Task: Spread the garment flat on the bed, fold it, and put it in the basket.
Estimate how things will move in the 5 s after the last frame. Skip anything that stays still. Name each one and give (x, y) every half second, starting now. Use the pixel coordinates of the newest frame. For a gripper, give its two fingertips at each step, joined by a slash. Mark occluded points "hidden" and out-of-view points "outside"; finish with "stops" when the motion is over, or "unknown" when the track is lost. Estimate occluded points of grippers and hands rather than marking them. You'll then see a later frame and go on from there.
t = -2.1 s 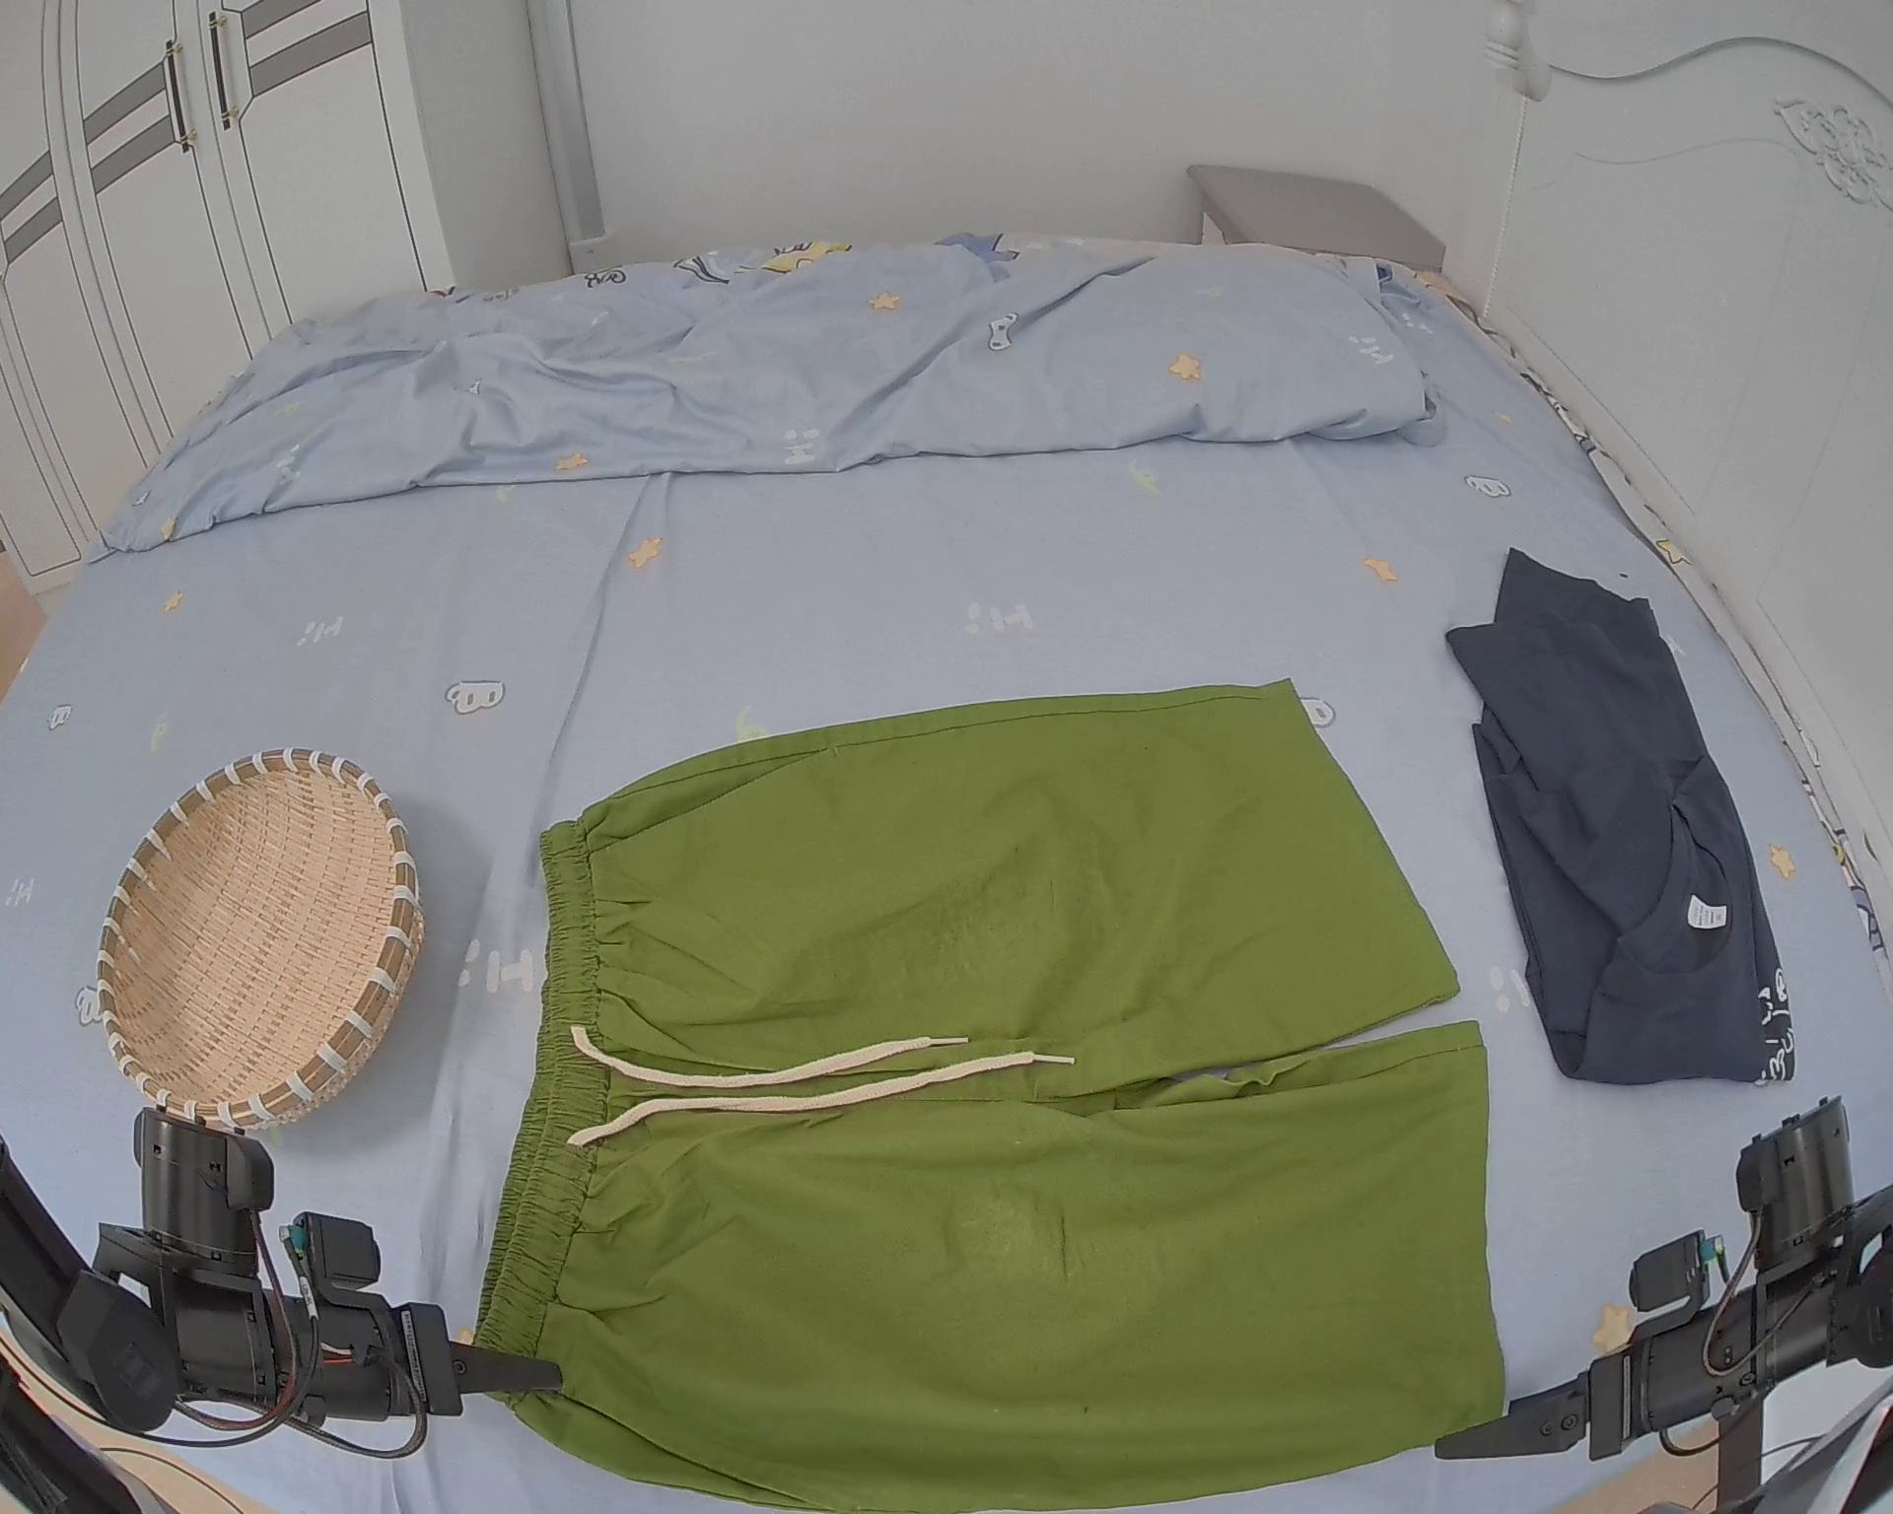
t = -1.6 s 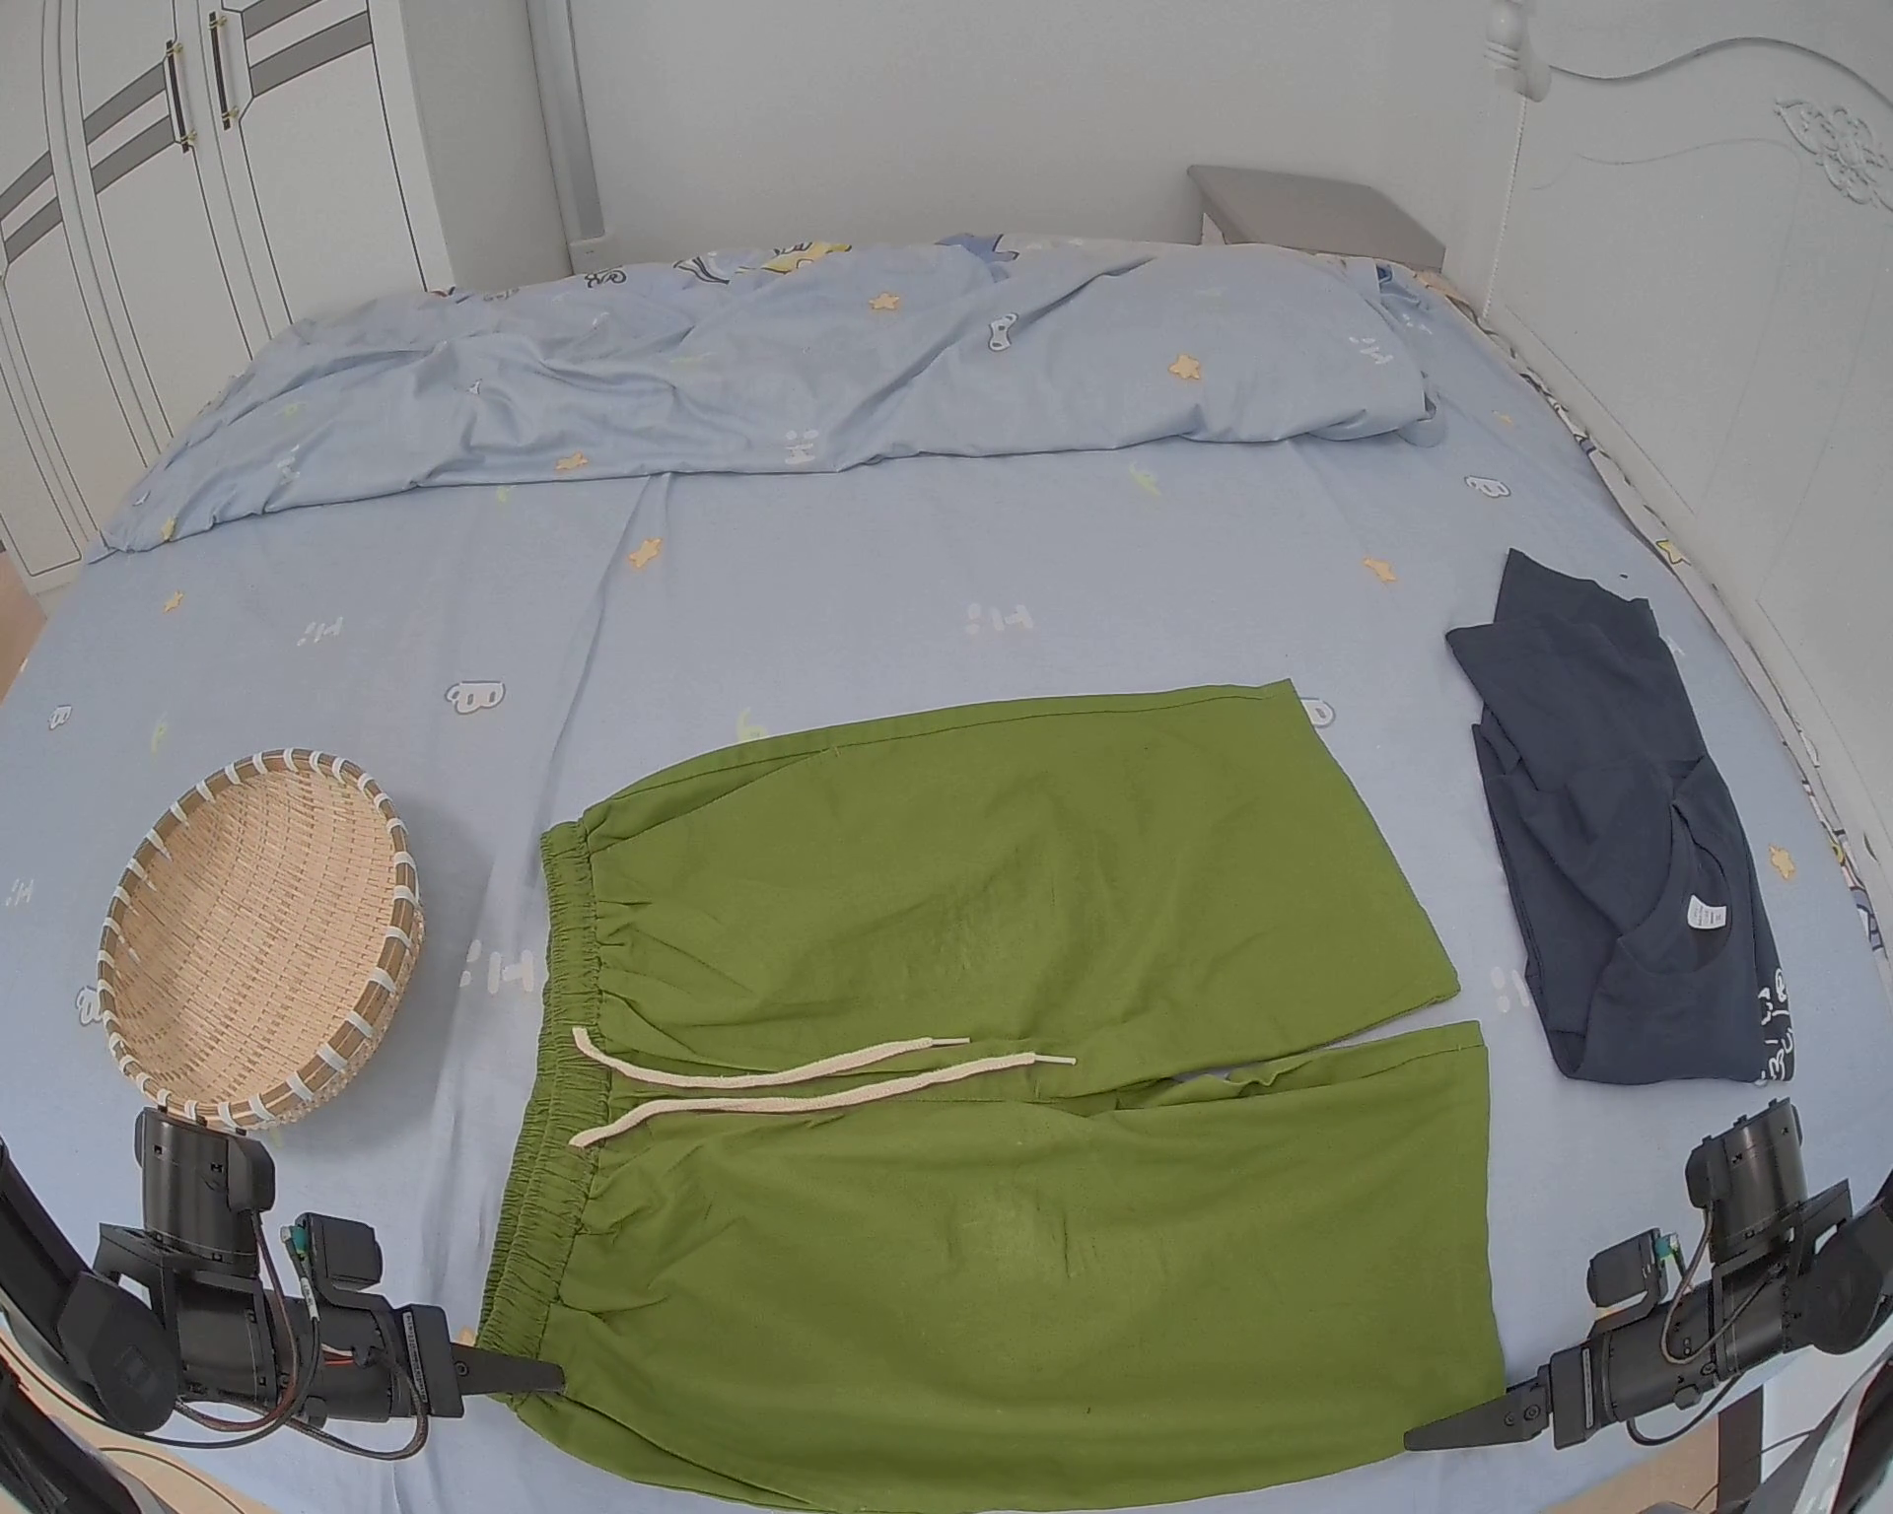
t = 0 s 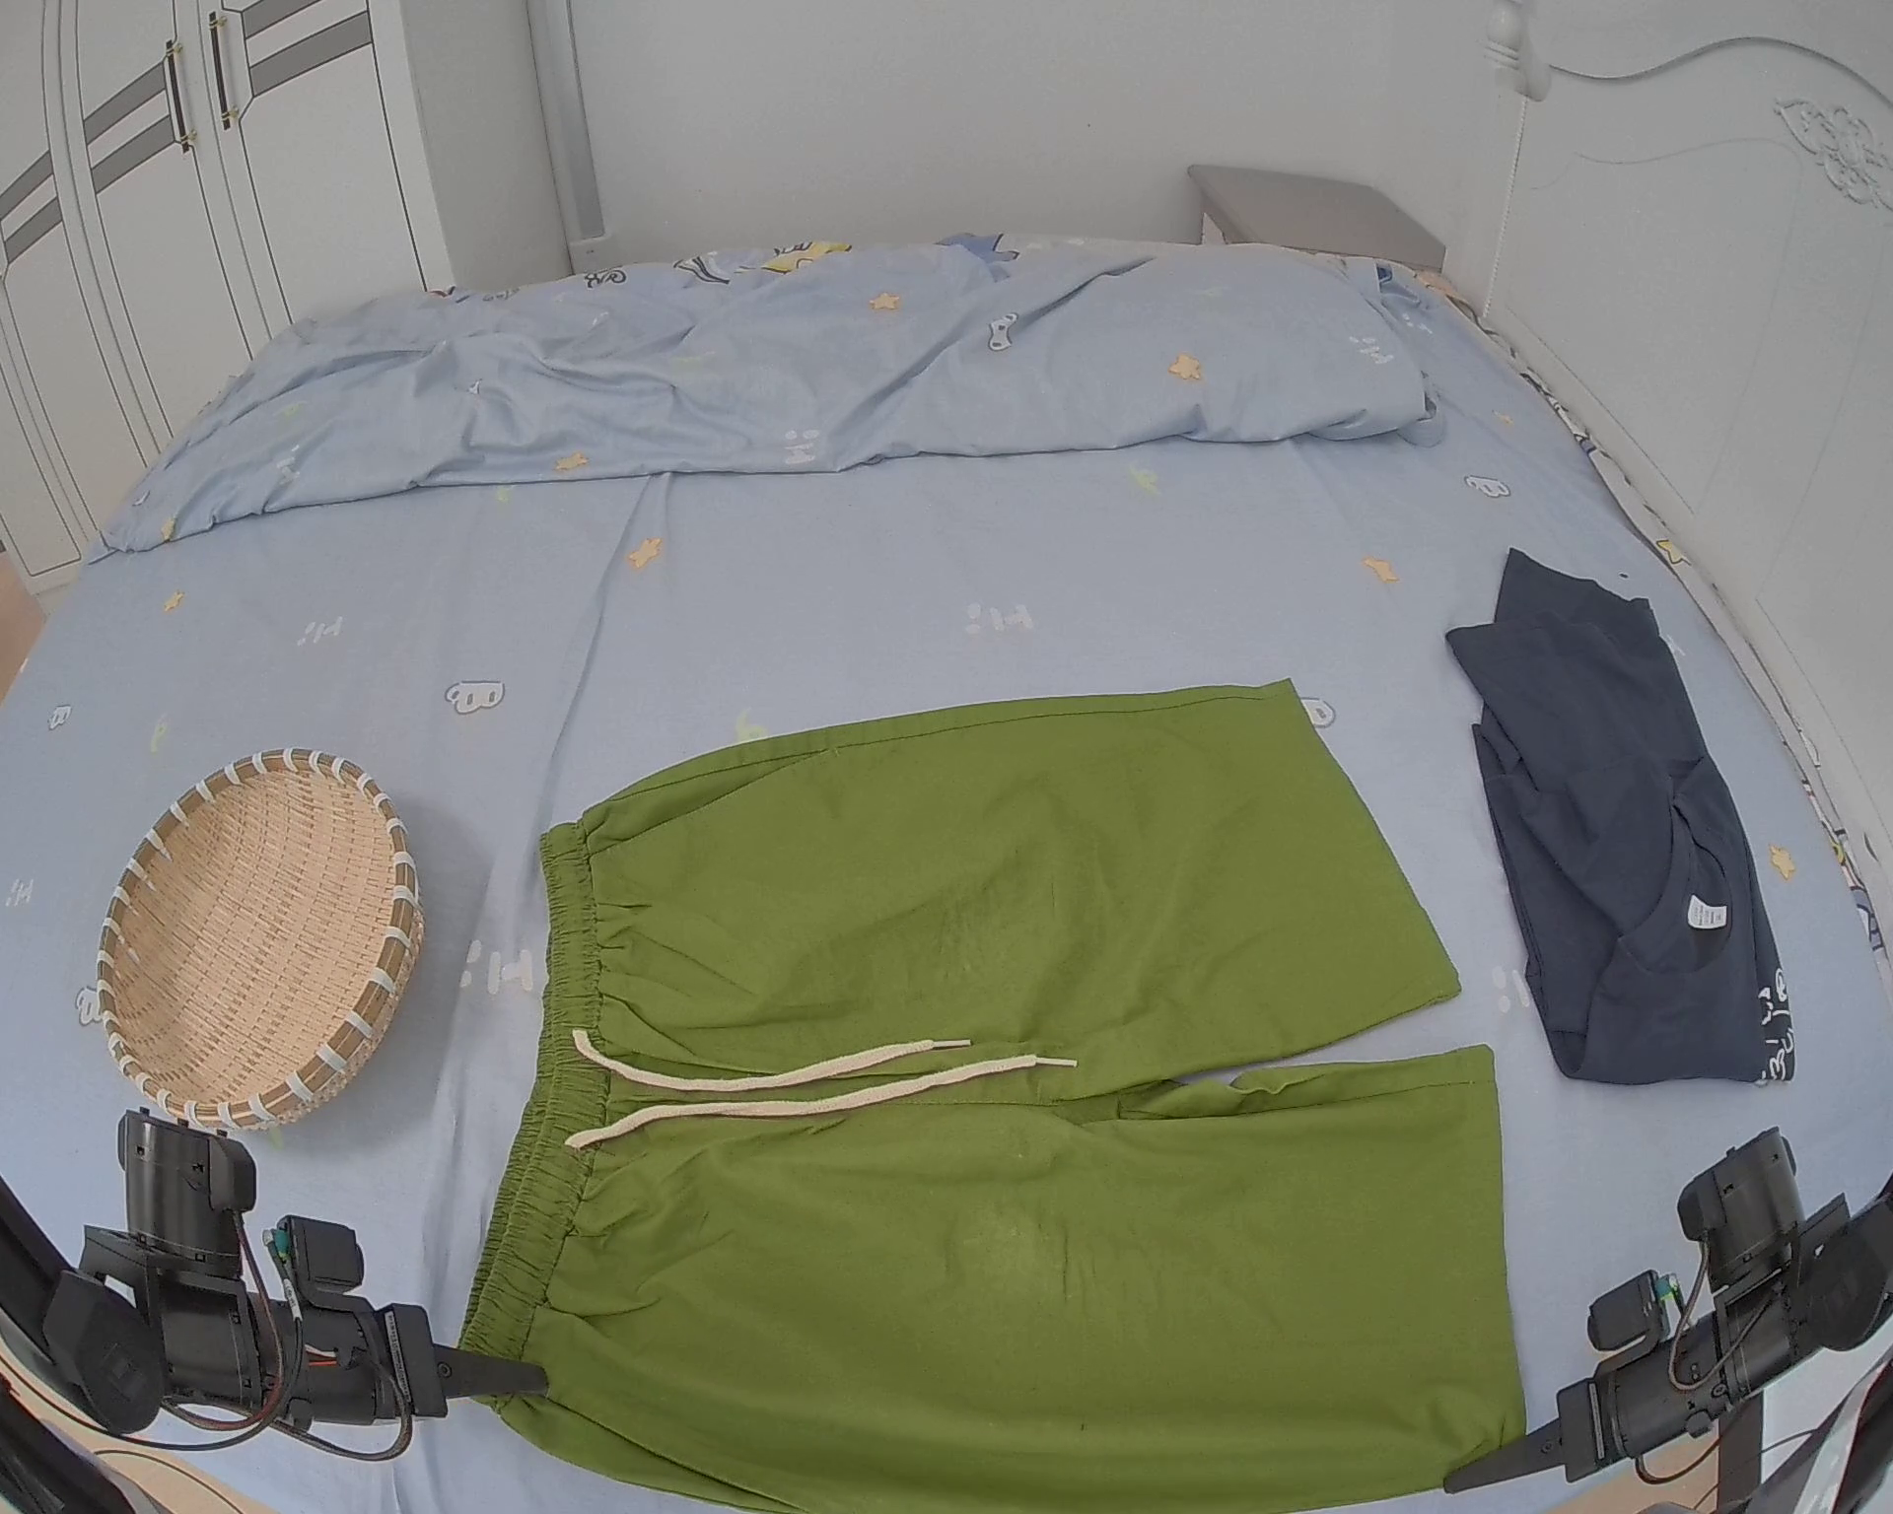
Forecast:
green shorts: (1003, 1127) (1003, 1130) (1000, 988) (1015, 920) (1017, 872) (1008, 862) (999, 873) (994, 890) stops
robot's left gripper: (520, 1366)/(530, 1364) (513, 1349)/(523, 1345) (480, 1084)/(487, 1073) (487, 826)/(494, 811) (505, 818)/(513, 804) (521, 815)/(529, 802) (539, 816)/(547, 803) (555, 826)/(572, 801) (550, 841)/(616, 741) (603, 771)/(656, 667) (570, 808)/(623, 700)
robot's right gripper: (1440, 1486)/(1446, 1484) (1460, 1467)/(1465, 1464) (1507, 1147)/(1512, 1147) (1500, 801)/(1505, 806) (1424, 621)/(1430, 627) (1384, 624)/(1389, 629) (1374, 657)/(1379, 662) (1340, 680)/(1354, 692) (1292, 713)/(1358, 765) (1333, 751)/(1398, 805) (1371, 728)/(1434, 784)

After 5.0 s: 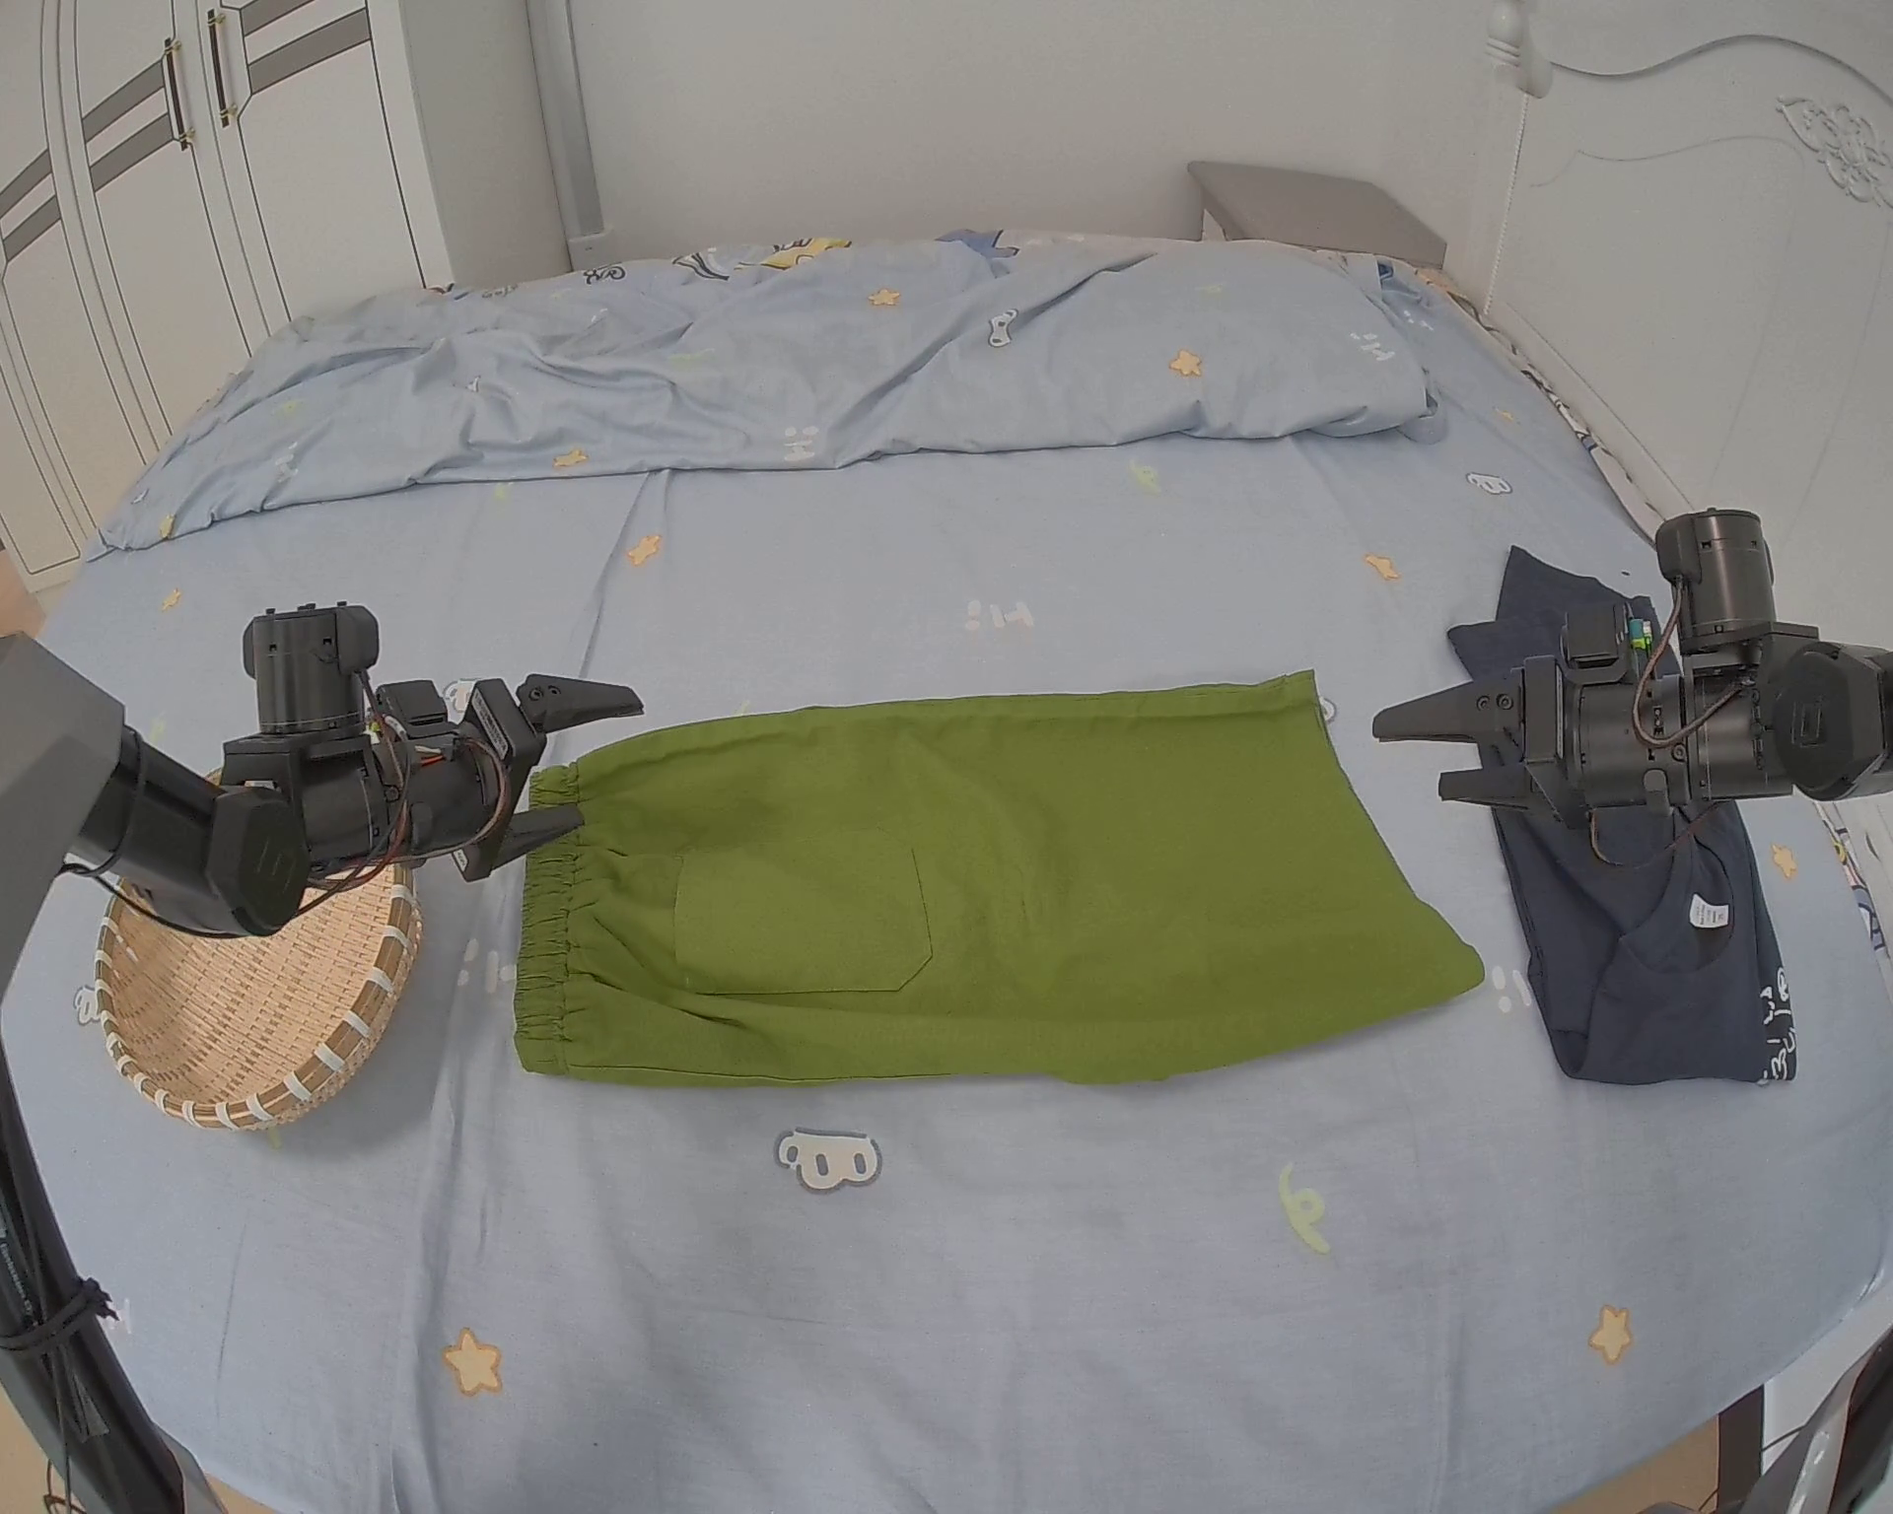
green shorts: (988, 884) (988, 884) (988, 884) (988, 885) (988, 886) (985, 887) (982, 884) (982, 884) (981, 922) (980, 959) (979, 997)
robot's left gripper: (570, 808)/(623, 700) (521, 930)/(596, 862) (529, 993)/(607, 938) (542, 976)/(616, 915) (567, 967)/(625, 912) (591, 948)/(601, 936) (586, 932)/(595, 919) (588, 931)/(598, 919) (587, 931)/(597, 918) (582, 936)/(592, 923) (536, 997)/(545, 983)
robot's right gripper: (1371, 728)/(1434, 784) (1415, 761)/(1472, 816) (1386, 824)/(1444, 865) (1386, 824)/(1444, 866) (1387, 821)/(1445, 863) (1382, 830)/(1446, 870) (1369, 905)/(1438, 941) (1339, 937)/(1401, 977) (1353, 957)/(1364, 968) (1371, 962)/(1376, 967) (1419, 1064)/(1424, 1067)

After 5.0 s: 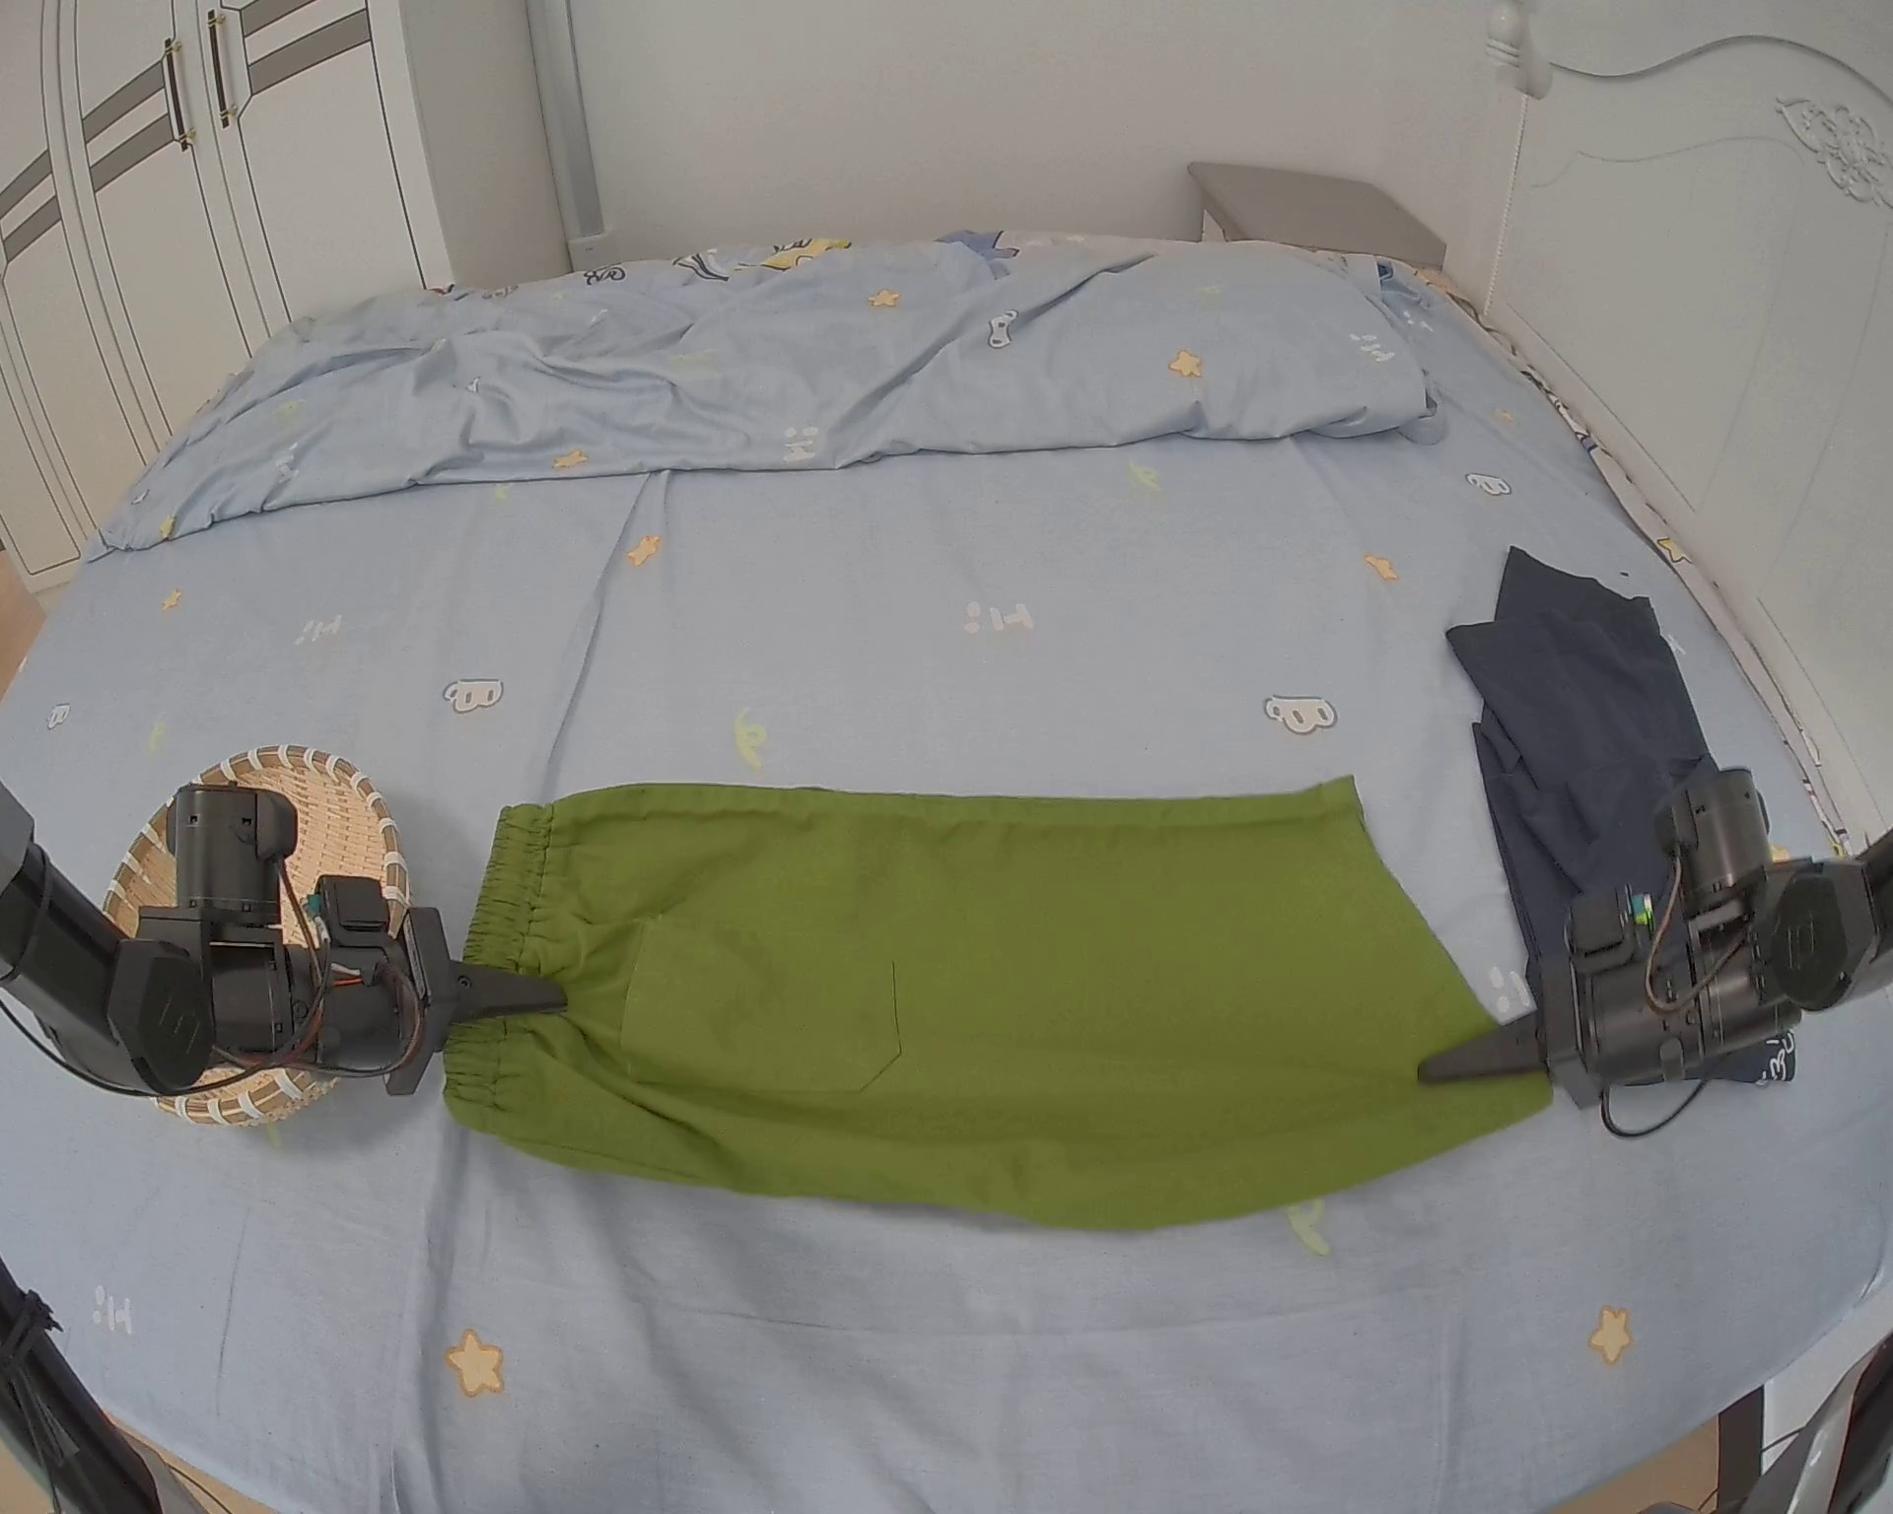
green shorts: (979, 997) (970, 1159) (960, 1231) (926, 1236) (853, 1232) (854, 1213) (914, 1210) (1003, 1227) (1069, 1227) (1097, 1251) (1107, 1261)
robot's left gripper: (536, 997)/(545, 983) (500, 1179)/(510, 1169) (493, 1226)/(504, 1220) (460, 1229)/(471, 1223) (366, 1160)/(379, 1156) (418, 1110)/(436, 1114) (569, 1085)/(592, 1100) (870, 1133)/(901, 1158) (1059, 1199)/(1093, 1224) (1152, 1215)/(1229, 1262) (1341, 1083)/(1585, 1140)
robot's right gripper: (1419, 1064)/(1424, 1067) (1435, 1305)/(1440, 1304) (1412, 1342)/(1439, 1334) (1436, 1154)/(1496, 1152) (1469, 992)/(1533, 999) (1475, 977)/(1539, 986) (1489, 972)/(1558, 982) (1496, 961)/(1568, 973) stops

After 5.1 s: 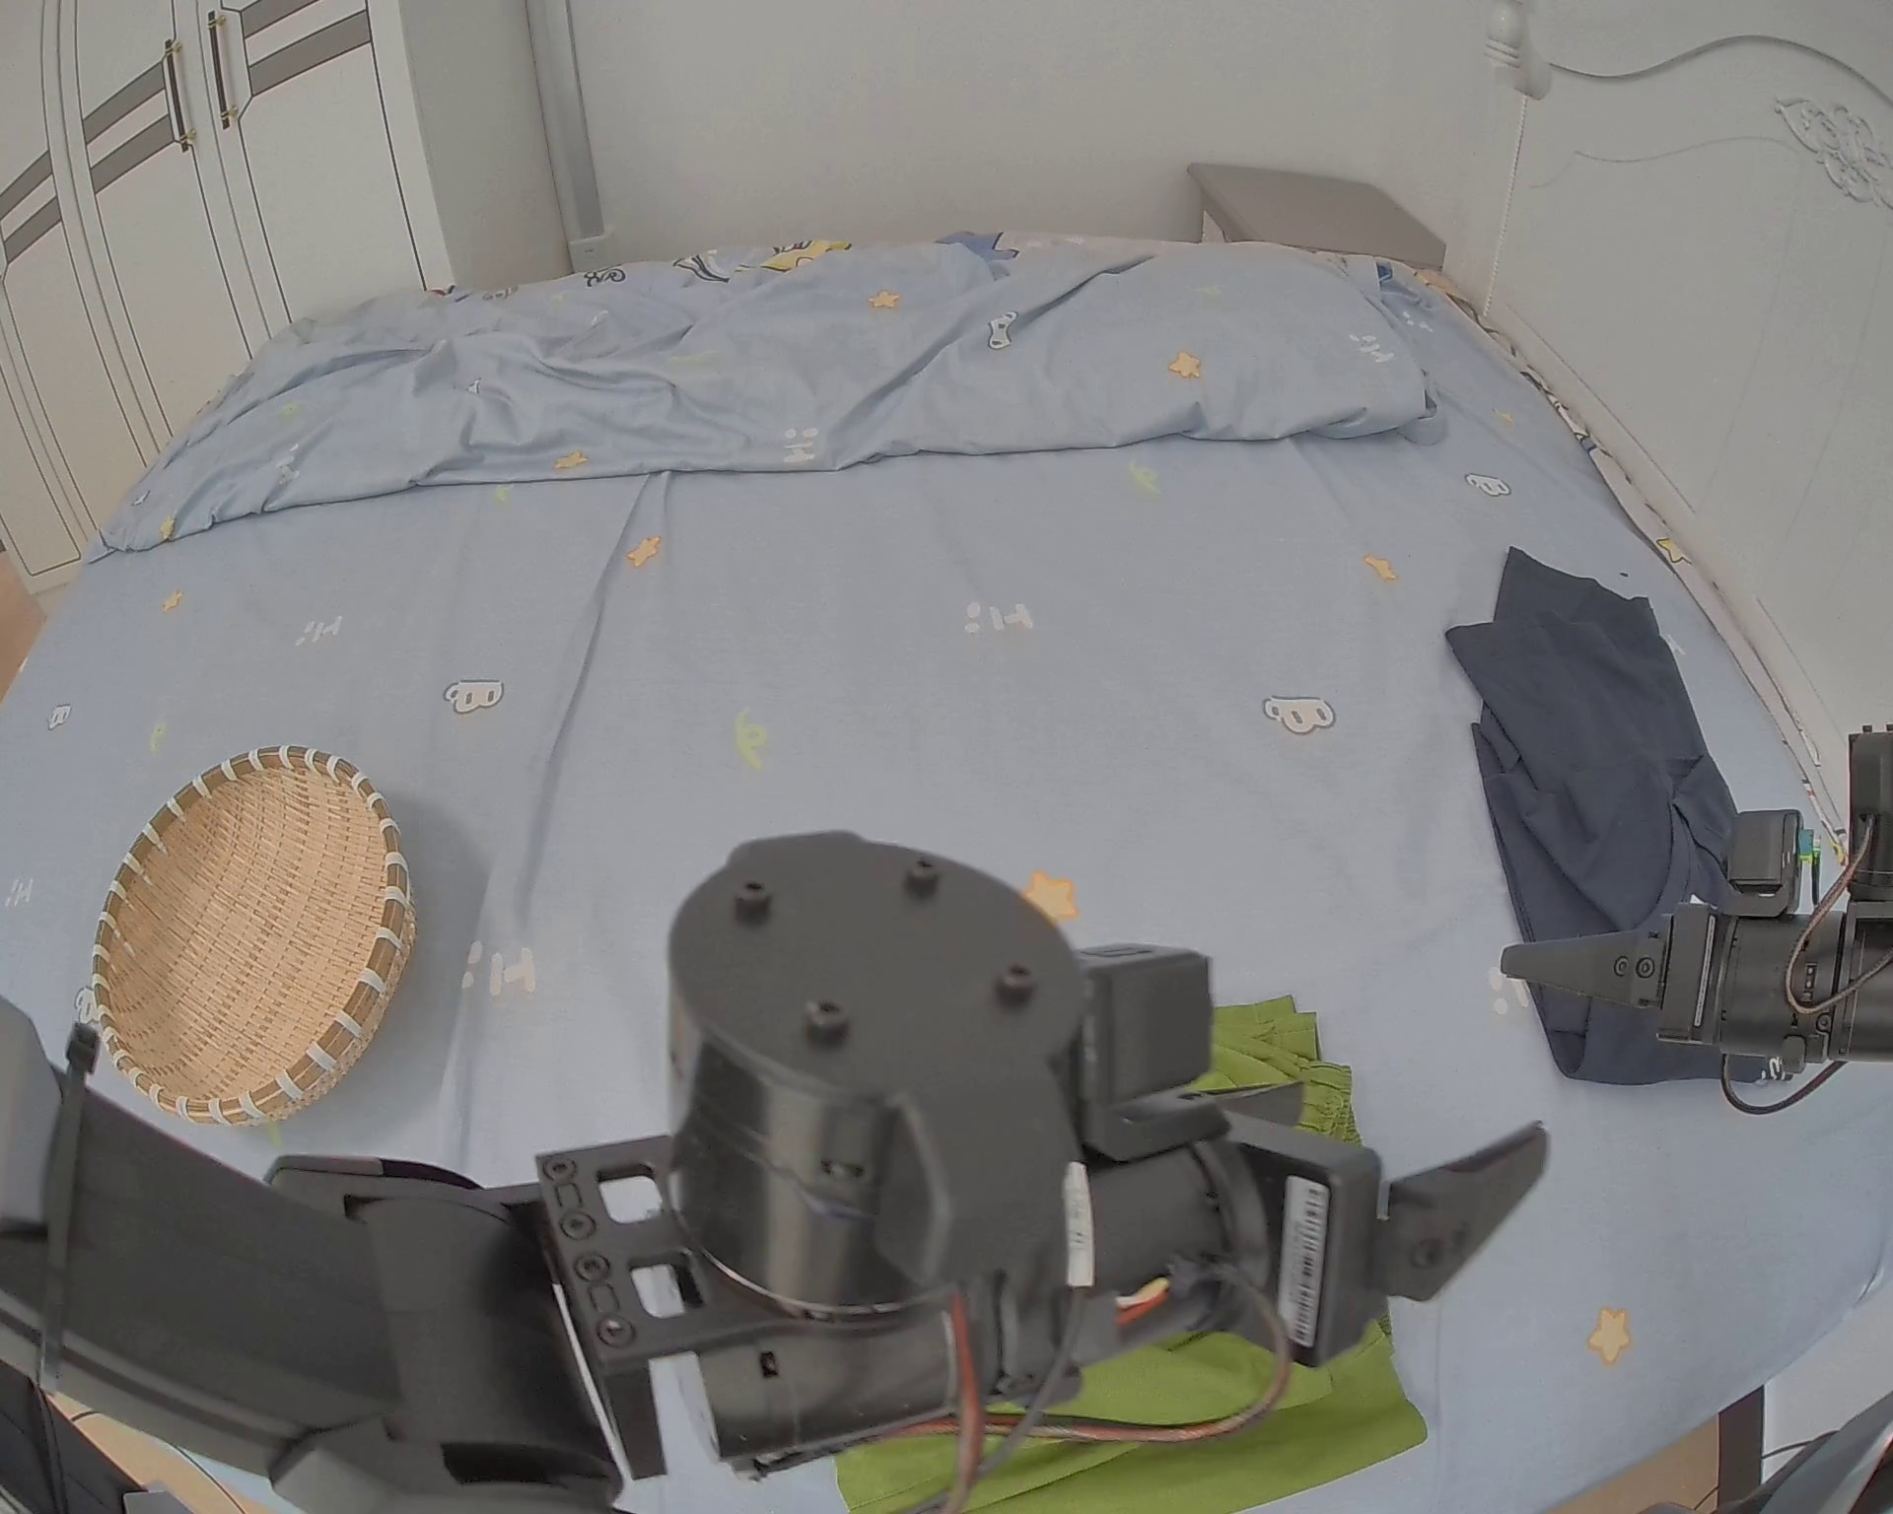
green shorts: (1109, 1263) (1106, 1263) (1106, 1263) (1125, 1261) (1145, 1259) (1138, 1258) (1088, 1266) (834, 1068) (739, 1014) (719, 997) (731, 1008)
robot's left gripper: (1294, 1080)/(1530, 1126) (828, 1141)/(957, 1136) (778, 1208)/(892, 1194) (839, 1224)/(952, 1219) (912, 1274)/(1032, 1283) (997, 1275)/(1059, 1275) (948, 1287)/(959, 1285) (747, 1005)/(758, 1002) (677, 922)/(687, 917) (671, 905)/(682, 901) (723, 944)/(735, 944)
robot's right gripper: (1498, 961)/(1571, 974) (1366, 1123)/(1449, 1082) (1148, 1304)/(1252, 1232) (1127, 1434)/(1227, 1365) (1210, 1399)/(1305, 1347) (1225, 1362)/(1312, 1312) (1276, 1159)/(1354, 1128) (1399, 918)/(1466, 936) (1408, 903)/(1475, 926) stops

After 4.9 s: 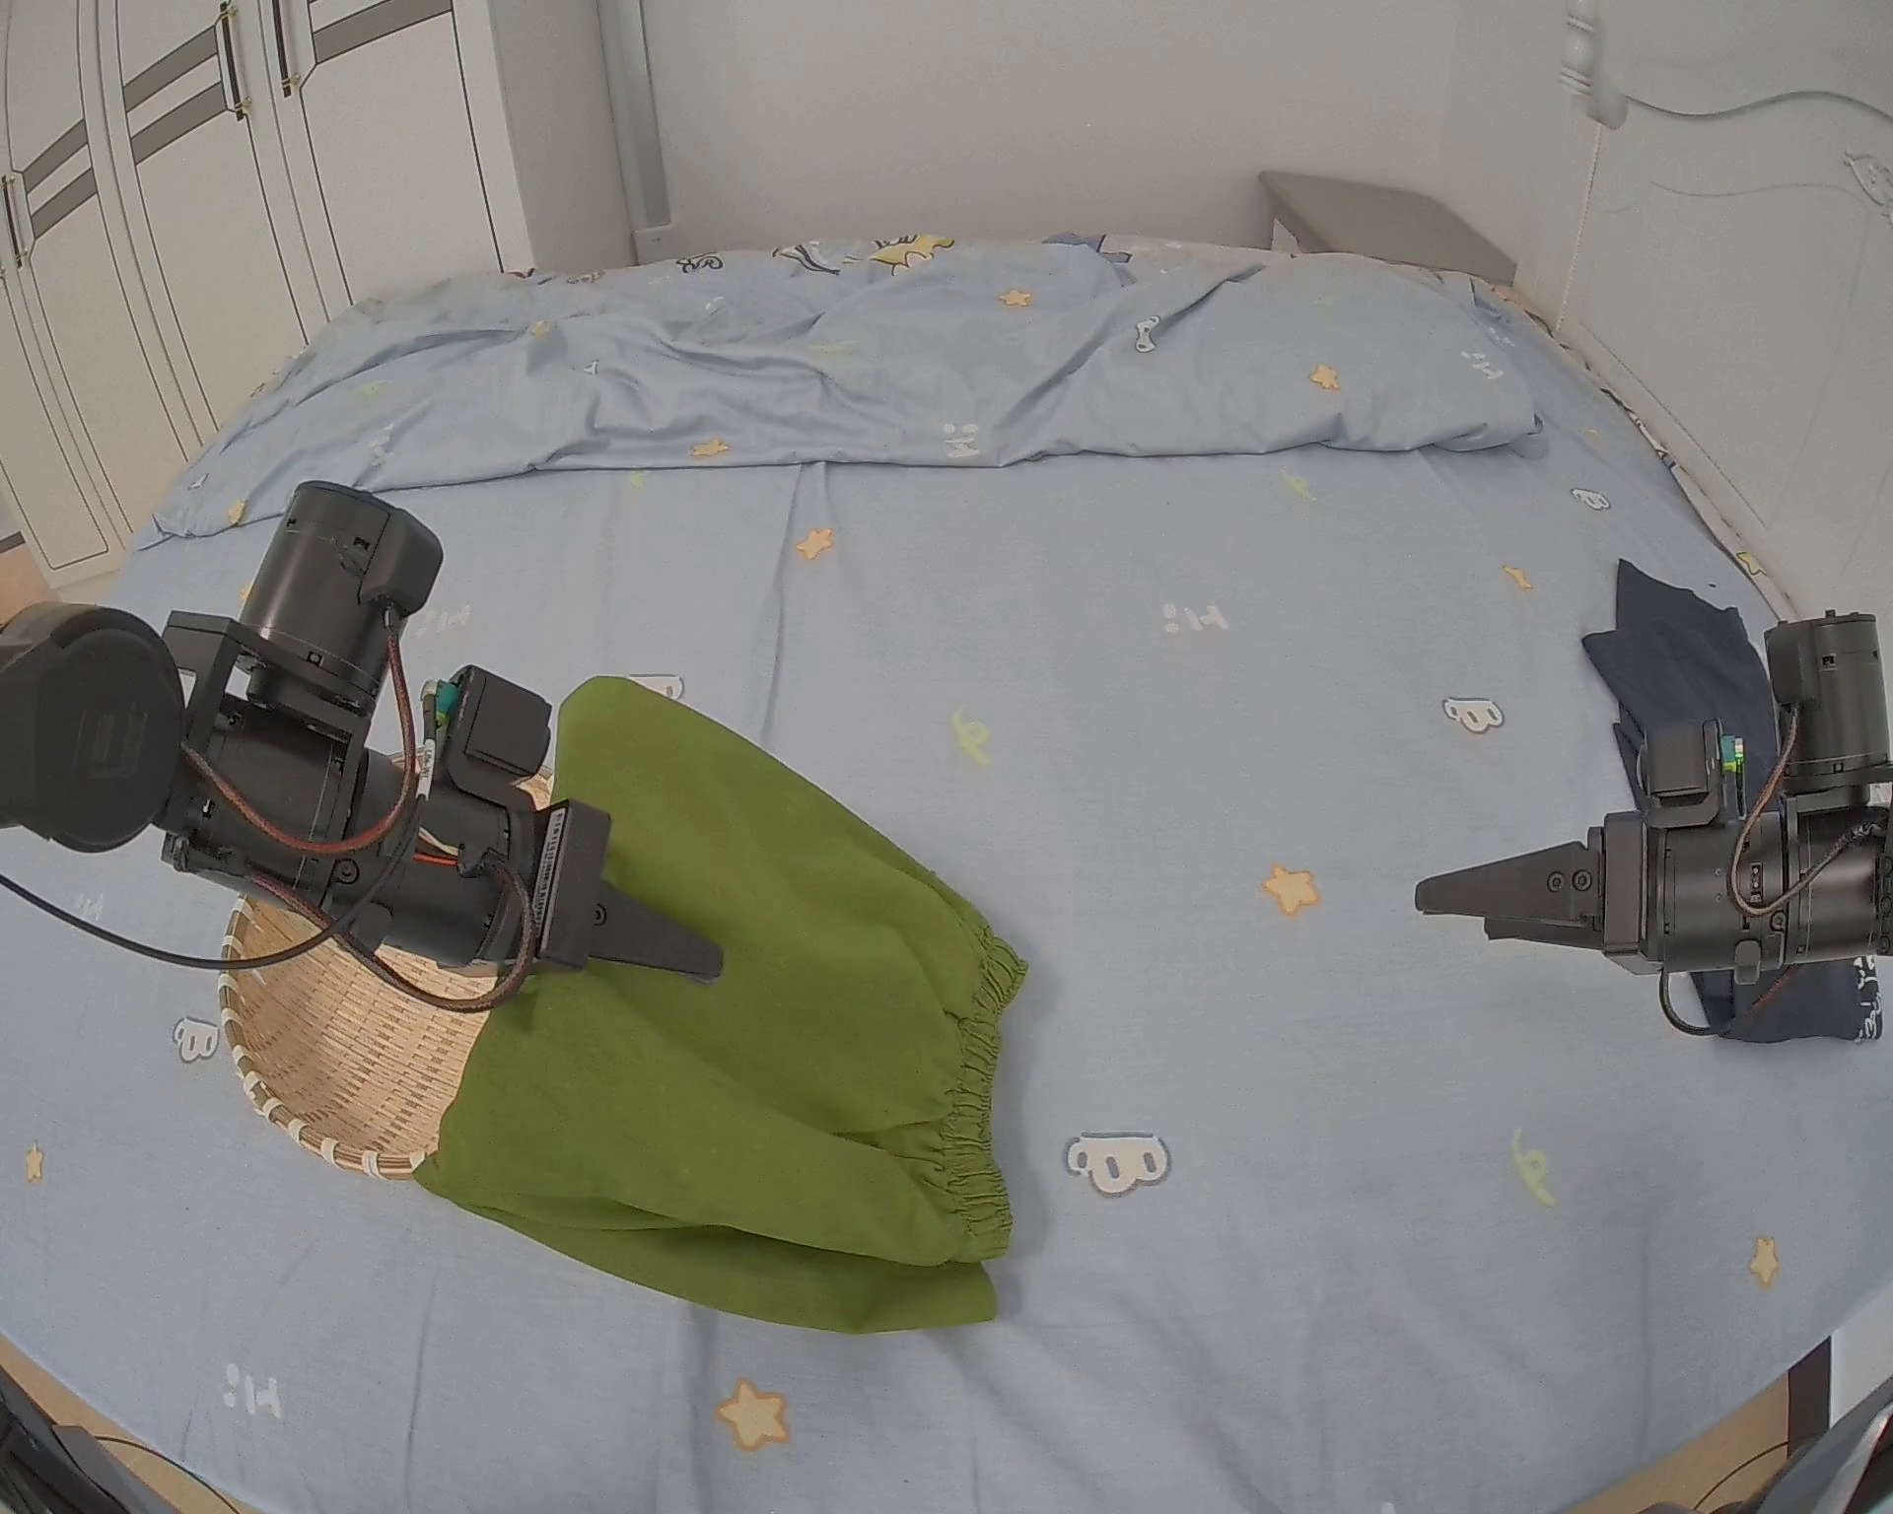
green shorts: (728, 1032) (745, 914) (562, 736) (494, 899) (510, 935) (491, 949) stops
robot's left gripper: (701, 945)/(712, 944) (722, 776)/(733, 777) (474, 567)/(482, 563) (354, 801)/(361, 794) (384, 953)/(392, 946) (399, 1042)/(409, 1036) (328, 1032)/(436, 957) (282, 976)/(406, 908) (258, 974)/(404, 887) (130, 1165)/(237, 1112) (110, 1293)/(170, 1289)
robot's right gripper: (1415, 896)/(1480, 919) (1442, 871)/(1506, 897) (1468, 841)/(1528, 869) (1461, 860)/(1519, 882) (1452, 881)/(1510, 896) (1449, 887)/(1507, 901) (1449, 888)/(1507, 902) (1452, 882)/(1509, 896) (1520, 989)/(1558, 961) (1631, 1307)/(1652, 1197) (1695, 1410)/(1723, 1283)

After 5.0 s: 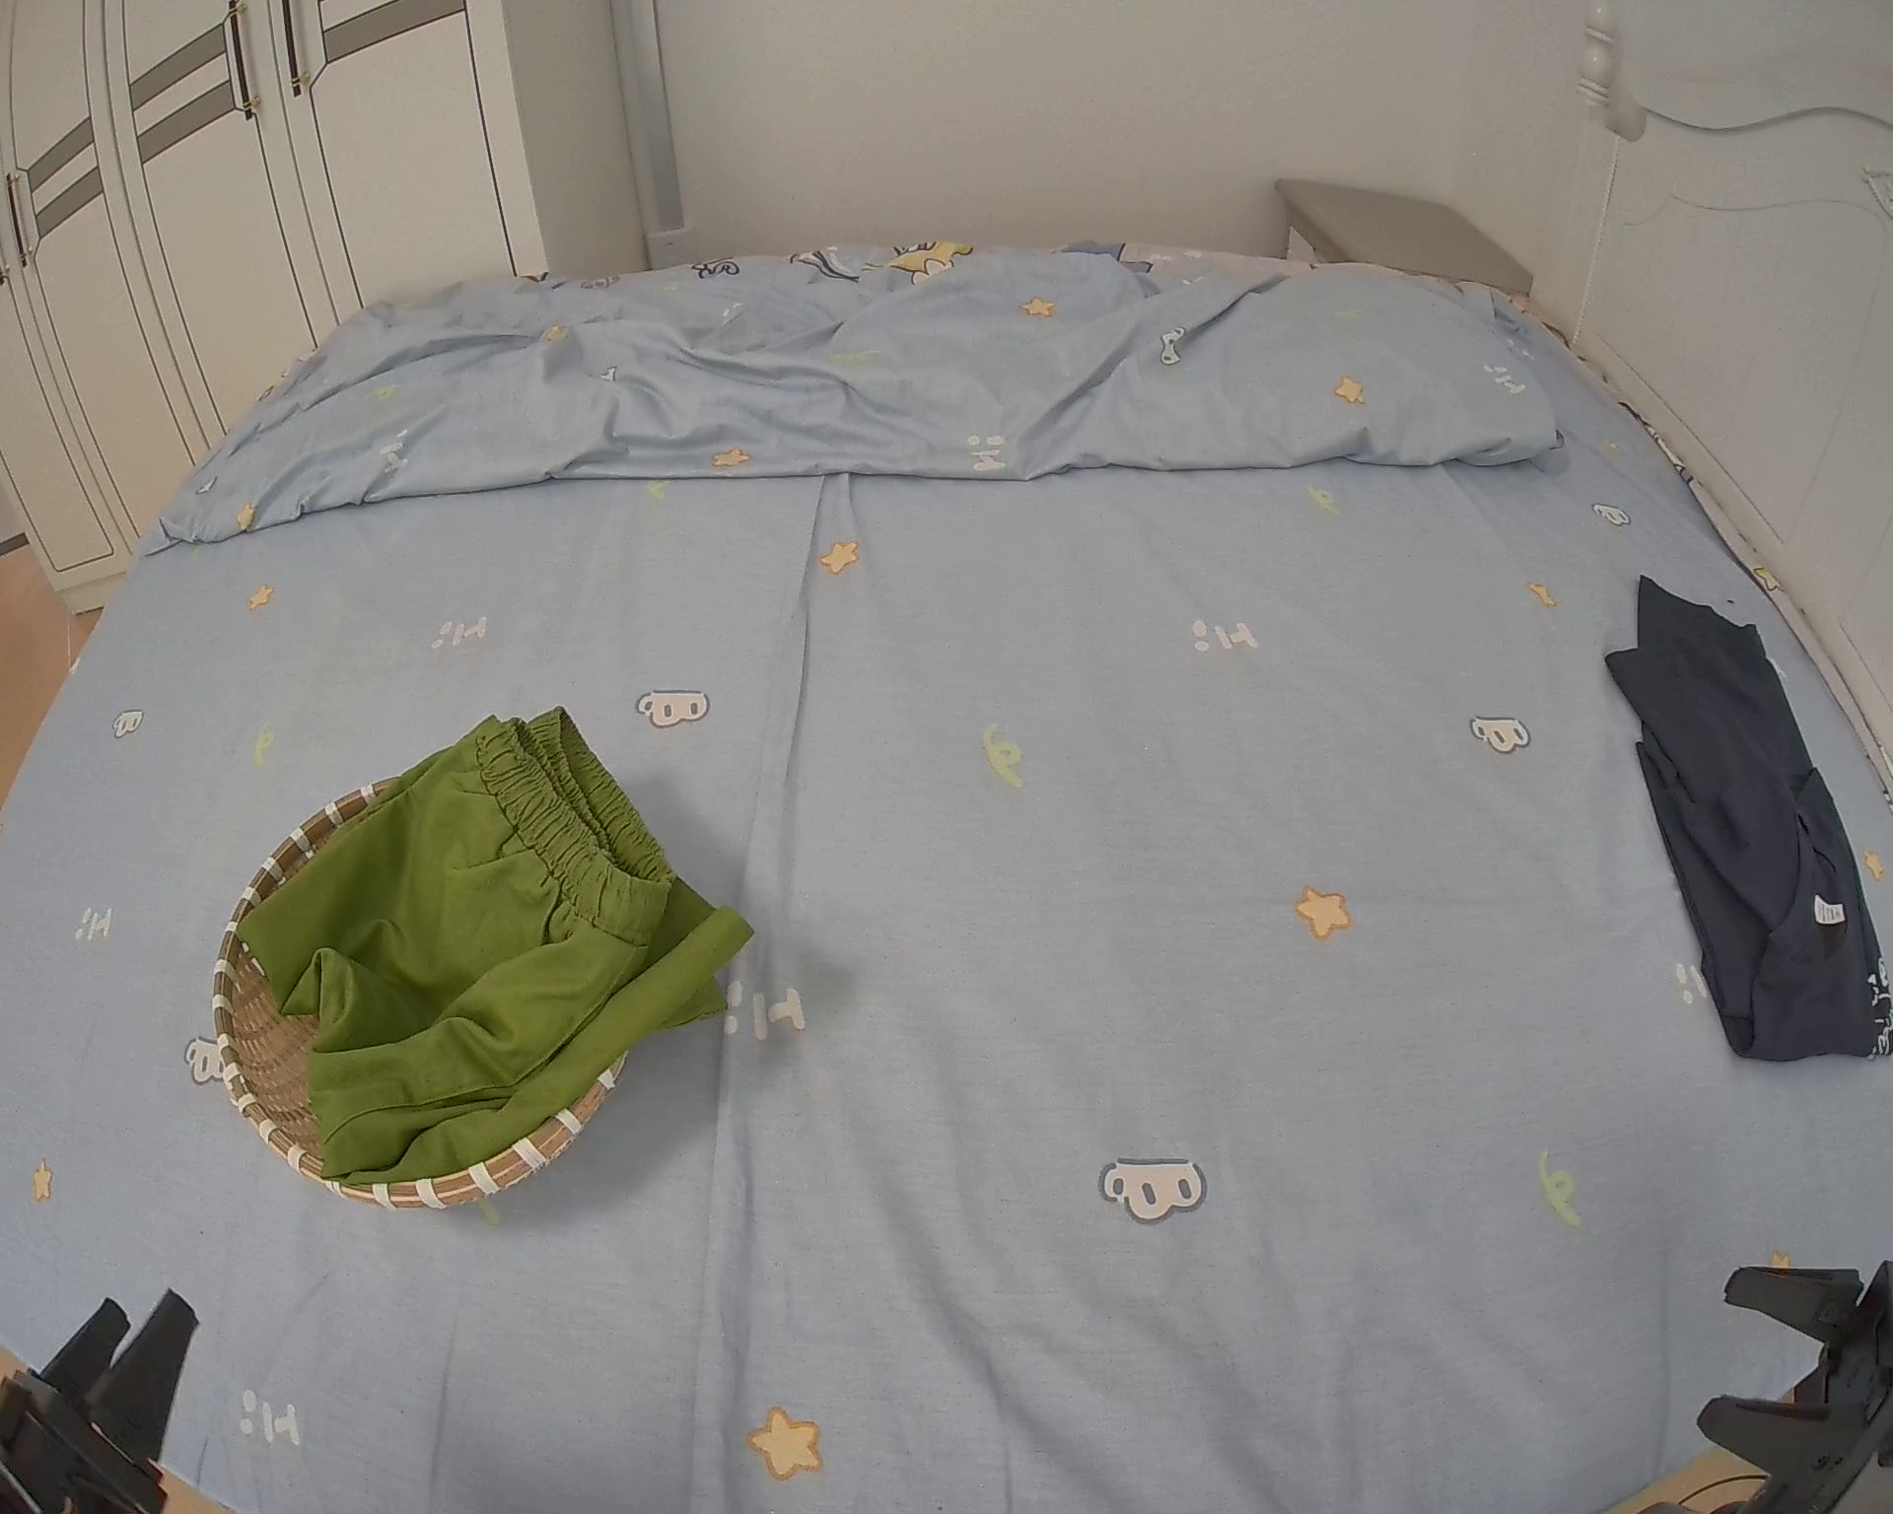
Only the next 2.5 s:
robot's left gripper: (110, 1293)/(170, 1289) (113, 1277)/(244, 1372) (83, 1269)/(215, 1340) stops
robot's right gripper: (1695, 1410)/(1723, 1283) (1709, 1456)/(1749, 1316) (1746, 1368)/(1795, 1274) (1759, 1326)/(1841, 1266) (1848, 1208)/outside (1778, 1272)/(1878, 1201)

